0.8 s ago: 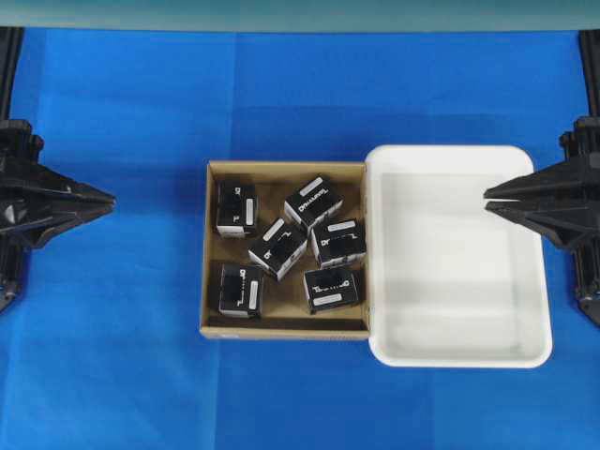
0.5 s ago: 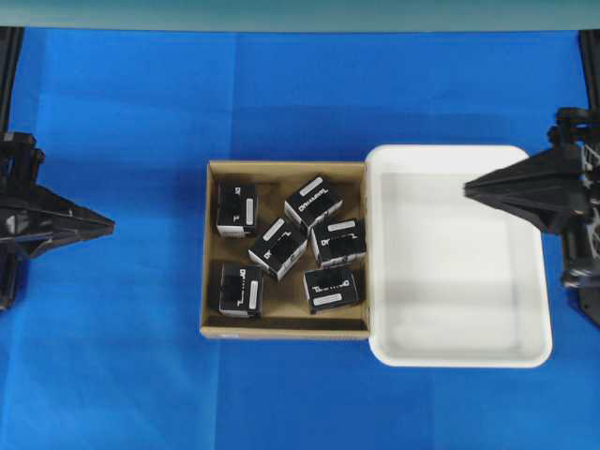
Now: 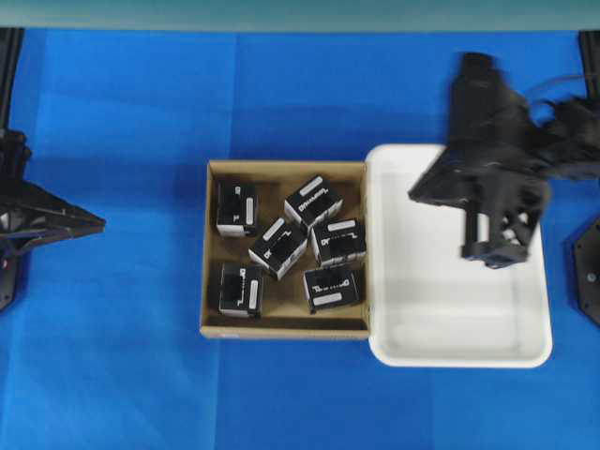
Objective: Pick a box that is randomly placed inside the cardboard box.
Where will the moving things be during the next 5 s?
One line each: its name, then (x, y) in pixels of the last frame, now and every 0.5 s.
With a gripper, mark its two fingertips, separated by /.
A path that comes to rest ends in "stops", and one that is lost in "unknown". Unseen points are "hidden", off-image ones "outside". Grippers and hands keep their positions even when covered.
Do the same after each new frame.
small black Dynamixel box: (241, 290) (241, 290) (241, 290) (241, 290) (241, 290) (241, 290) (241, 290) hidden hidden (362, 160) (433, 150)
robot's left gripper: (107, 225)/(107, 225) (105, 224)/(105, 225) (103, 227)/(103, 227) (97, 224)/(97, 224) (96, 224)/(96, 224) (95, 228)/(95, 228) (93, 228)/(93, 228) (93, 228)/(93, 228) (93, 228)/(93, 228) (94, 222)/(94, 222) (95, 218)/(95, 218)
robot's right gripper: (415, 201)/(415, 200) (318, 218)/(318, 218) (253, 242)/(251, 239) (228, 259)/(223, 243) (223, 299)/(223, 234) (229, 320)/(232, 259) (229, 317)/(232, 259) (216, 303)/(219, 258) (232, 225)/(240, 175) (364, 180)/(371, 126) (434, 179)/(435, 127)

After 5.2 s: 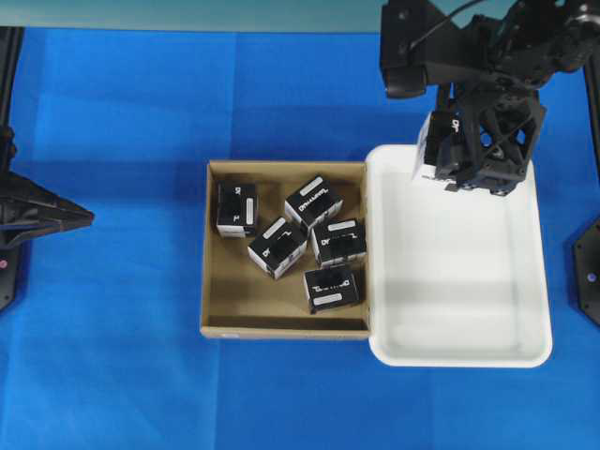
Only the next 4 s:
small black Dynamixel box: (442, 150) (430, 167) (417, 185) (408, 195) stops
robot's left gripper: (96, 217)/(96, 217) (98, 218)/(98, 218) (100, 217)/(100, 217) (101, 214)/(101, 214) (101, 213)/(101, 213) (96, 209)/(96, 209) (93, 207)/(93, 207) (57, 189)/(57, 189) (50, 188)/(50, 188)
robot's right gripper: (440, 176)/(438, 124) (420, 205)/(416, 161) (411, 210)/(407, 168) (407, 219)/(402, 178) (401, 226)/(395, 171) (385, 202)/(385, 139) (356, 183)/(362, 110) (296, 215)/(301, 128) (307, 282)/(301, 188)

